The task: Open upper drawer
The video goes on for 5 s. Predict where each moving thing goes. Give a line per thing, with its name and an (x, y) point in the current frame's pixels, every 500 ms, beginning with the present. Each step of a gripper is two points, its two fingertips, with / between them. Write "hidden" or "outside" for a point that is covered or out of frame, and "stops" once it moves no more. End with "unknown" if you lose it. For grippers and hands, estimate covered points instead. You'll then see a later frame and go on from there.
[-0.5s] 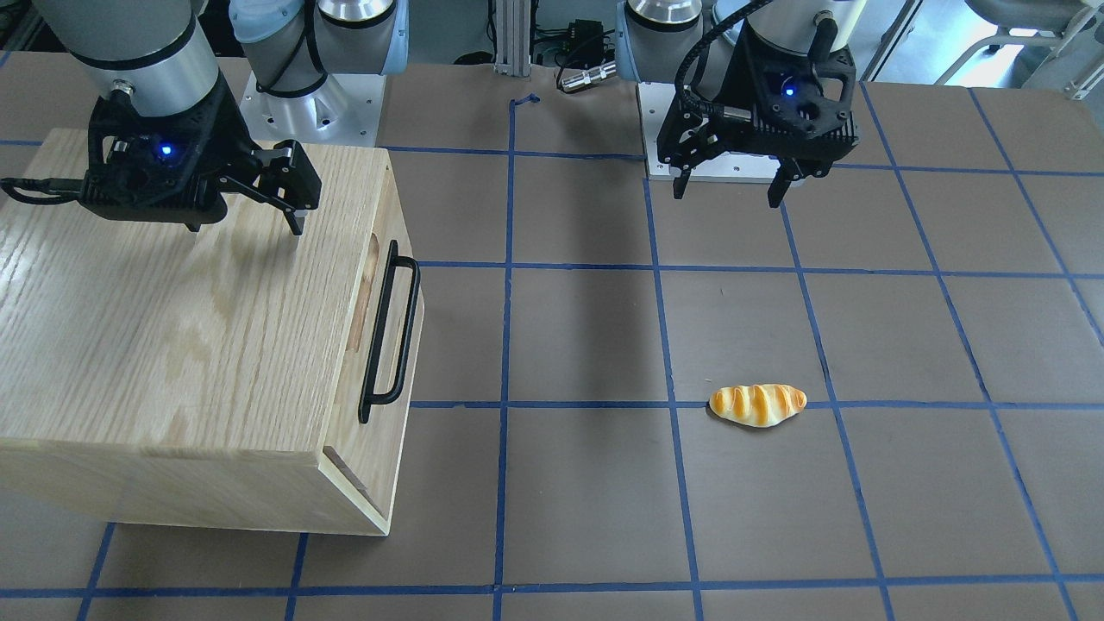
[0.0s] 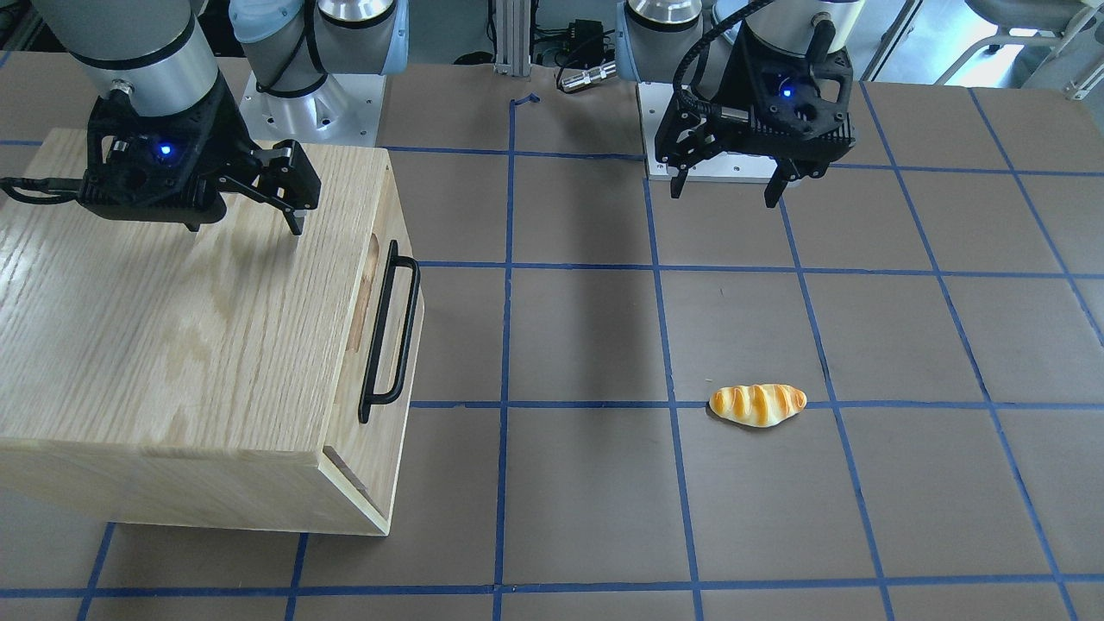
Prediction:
upper wooden drawer with black handle: (262, 335) (262, 335) (262, 335) (262, 335) (262, 335) (262, 335) (262, 335) (266, 335) (273, 335) (281, 335) (316, 335)
robot's left gripper: (765, 202)/(680, 195) (766, 201)/(681, 194) (771, 202)/(686, 194) (730, 248)/(650, 242) (626, 302)/(550, 298) (522, 320)/(450, 316) (486, 324)/(414, 319) (475, 323)/(403, 317) (474, 329)/(403, 323) (486, 337)/(415, 331) (511, 338)/(439, 332)

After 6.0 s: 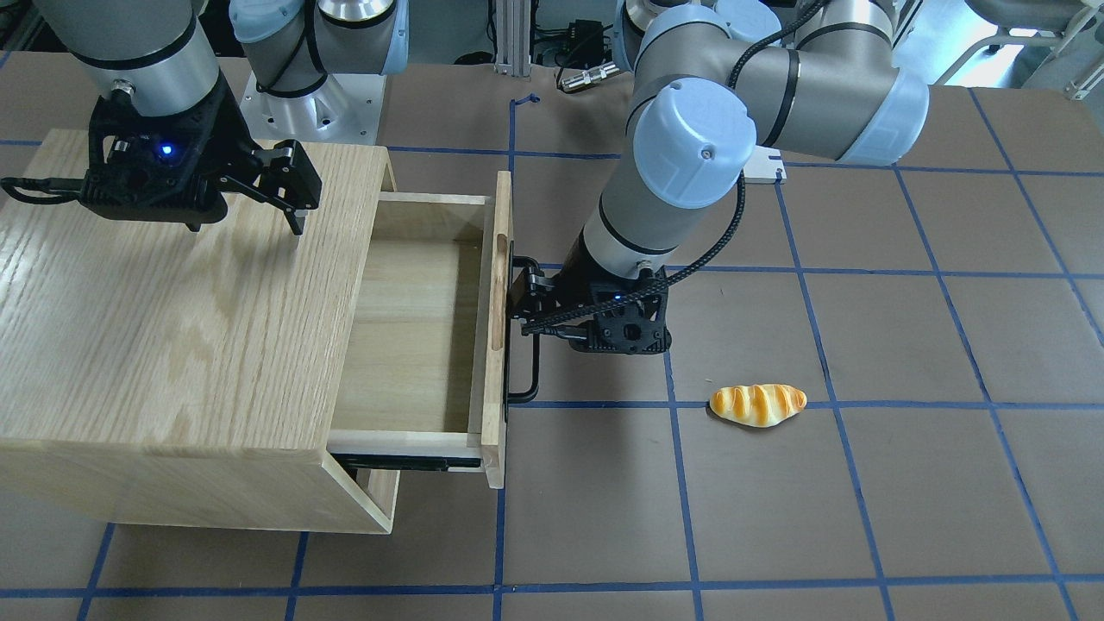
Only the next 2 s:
upper wooden drawer with black handle: (386, 335) (431, 336) (438, 336) stops
robot's left gripper: (603, 329)/(531, 326) (643, 330)/(573, 329) (654, 329)/(584, 328) (655, 326)/(583, 325) (669, 299)/(595, 297)

